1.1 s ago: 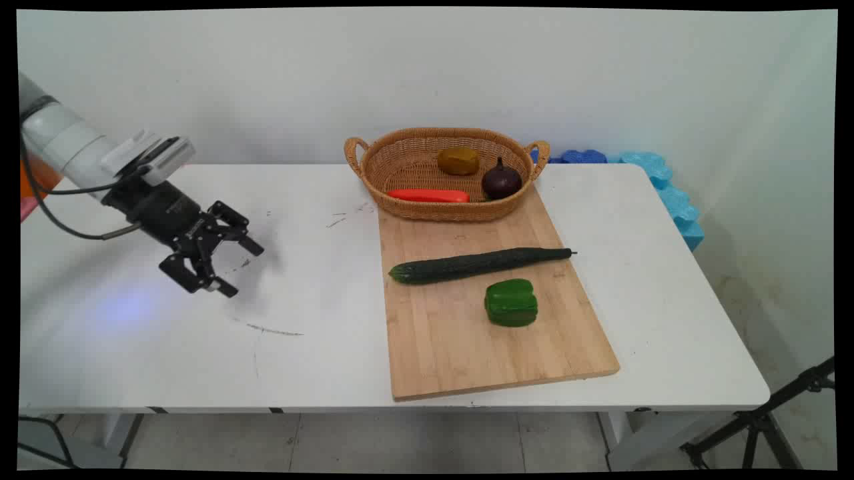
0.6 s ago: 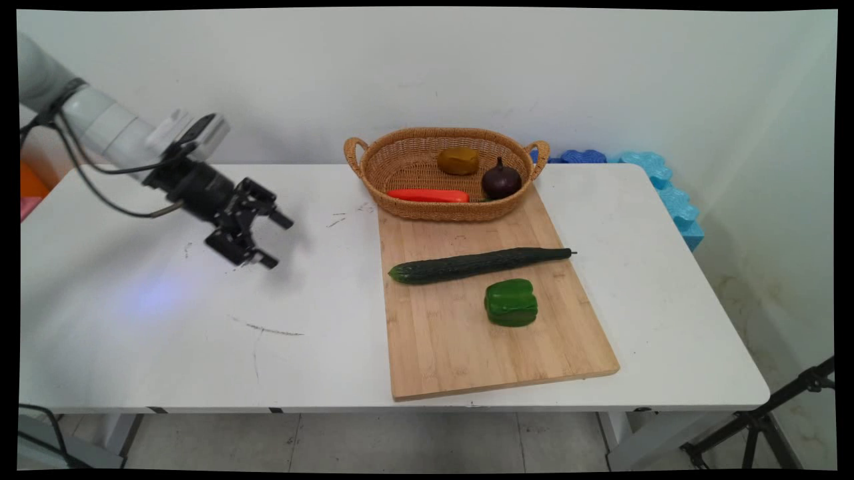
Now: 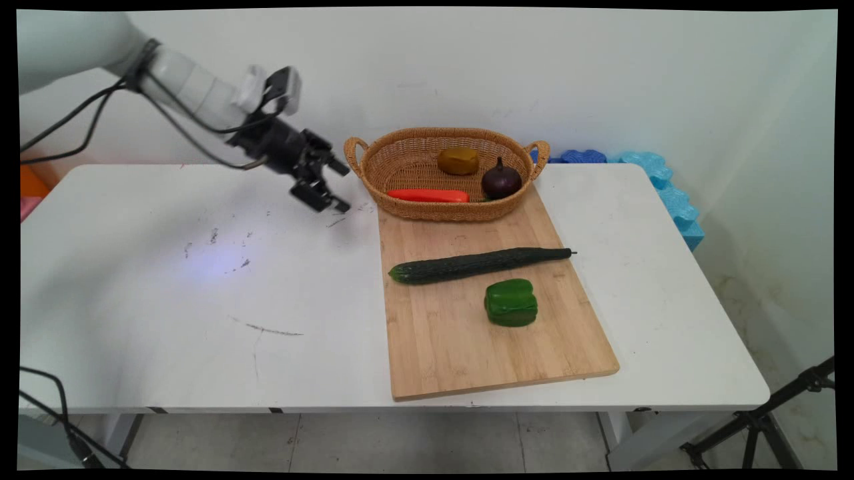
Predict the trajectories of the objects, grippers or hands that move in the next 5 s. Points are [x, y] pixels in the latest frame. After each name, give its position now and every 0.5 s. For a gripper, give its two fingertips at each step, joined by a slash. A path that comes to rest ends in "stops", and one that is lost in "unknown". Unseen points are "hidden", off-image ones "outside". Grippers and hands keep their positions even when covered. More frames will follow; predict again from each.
yellow-brown potato: [458, 161] [458, 161] [458, 161] [458, 161] [458, 161] [458, 161] [456, 157] [450, 150] [440, 145] [429, 139] [426, 180]
black two-finger robot gripper: [347, 172]/[347, 209] [390, 138]/[396, 175] [421, 125]/[429, 162] [439, 128]/[447, 161] [448, 137]/[454, 165] [457, 146]/[462, 169] [458, 145]/[462, 167] [451, 139]/[457, 161] [441, 134]/[449, 155] [430, 128]/[440, 148] [428, 168]/[435, 191]

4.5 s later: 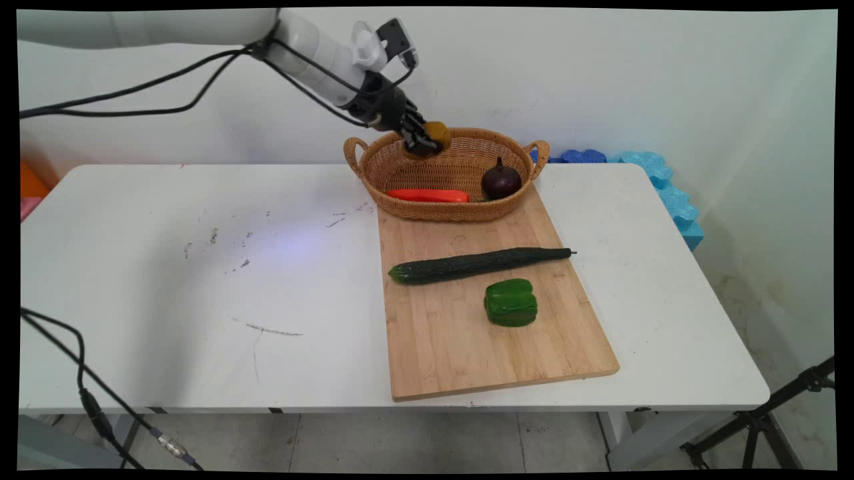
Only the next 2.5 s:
yellow-brown potato: [428, 139] [426, 183] [424, 226] [425, 271] [430, 303] [438, 313]
black two-finger robot gripper: [430, 128]/[439, 148] [428, 171]/[435, 194] [426, 214]/[431, 239] [428, 256]/[431, 285] [433, 290]/[438, 319] [442, 300]/[447, 328]

